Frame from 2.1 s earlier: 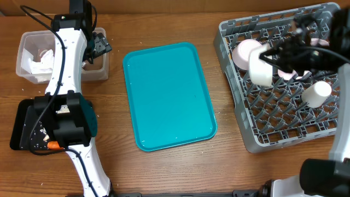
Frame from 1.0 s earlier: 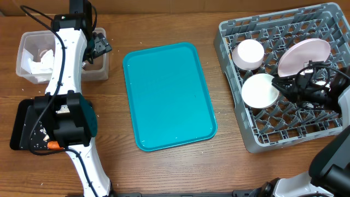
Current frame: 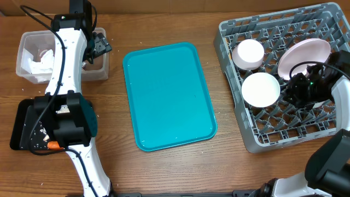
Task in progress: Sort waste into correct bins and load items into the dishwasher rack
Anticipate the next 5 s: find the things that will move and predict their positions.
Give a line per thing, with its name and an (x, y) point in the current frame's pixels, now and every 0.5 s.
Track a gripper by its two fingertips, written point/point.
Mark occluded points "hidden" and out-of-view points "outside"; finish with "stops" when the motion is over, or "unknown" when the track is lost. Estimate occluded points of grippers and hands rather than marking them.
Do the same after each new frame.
white bowl: (261, 90) (263, 89) (264, 90) (264, 91) (263, 89) (266, 84) (265, 83) (268, 86) (276, 91) (280, 99) (281, 103)
robot's right gripper: (278, 92)/(283, 97) (286, 93)/(290, 97) (239, 81)/(260, 85) (242, 91)/(249, 92) (244, 86)/(244, 86) (261, 77)/(261, 77) (258, 77)/(258, 77) (268, 79)/(268, 79) (277, 80)/(278, 86) (305, 84)/(312, 93) (286, 91)/(290, 94)

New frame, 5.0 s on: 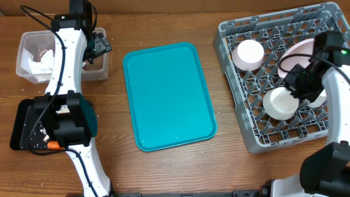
robot's right gripper: (286, 91)/(290, 94) (217, 80)/(238, 87) (206, 85)/(233, 88) (216, 84)/(243, 85) (235, 82)/(246, 83) (232, 82)/(240, 83) (234, 79)/(239, 80) (233, 74)/(238, 75) (235, 67)/(239, 68) (240, 62)/(256, 66) (207, 56)/(226, 55)

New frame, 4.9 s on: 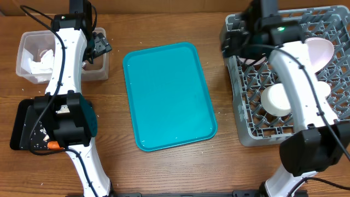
teal tray: (170, 96) (170, 96) (170, 96) (168, 94) (165, 89) (165, 87) (172, 87) stops
robot's right gripper: (217, 51)/(236, 52) (197, 75)/(211, 72) (199, 83)/(209, 81) (201, 84)/(206, 84) (203, 83)/(205, 83) (203, 81)/(204, 81) (210, 79)/(211, 79) (208, 82)/(217, 81) (206, 65)/(220, 66) (227, 74)/(246, 78) (233, 92)/(256, 98)

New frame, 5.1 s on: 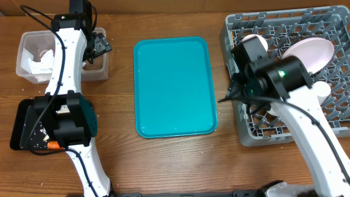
robot's right gripper: (234, 93)/(257, 100) (223, 109)/(244, 116) (206, 135)/(237, 138) (205, 121)/(234, 126) (231, 102)/(253, 102) (242, 114)/(264, 110) (259, 109)/(282, 112) (260, 109)/(287, 112) (262, 109)/(290, 112) (263, 109)/(293, 112) (263, 109)/(293, 112)

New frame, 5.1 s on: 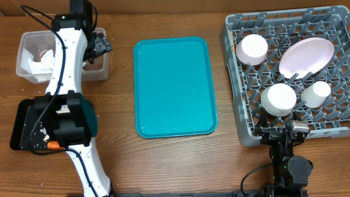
robot's left gripper: (80, 65)/(103, 52) (80, 65)/(103, 52) (76, 55)/(101, 41) (55, 46)/(84, 26) (78, 72)/(107, 62) (100, 96)/(128, 98) (102, 112)/(129, 115) (96, 116)/(125, 118) (92, 115)/(122, 116) stops

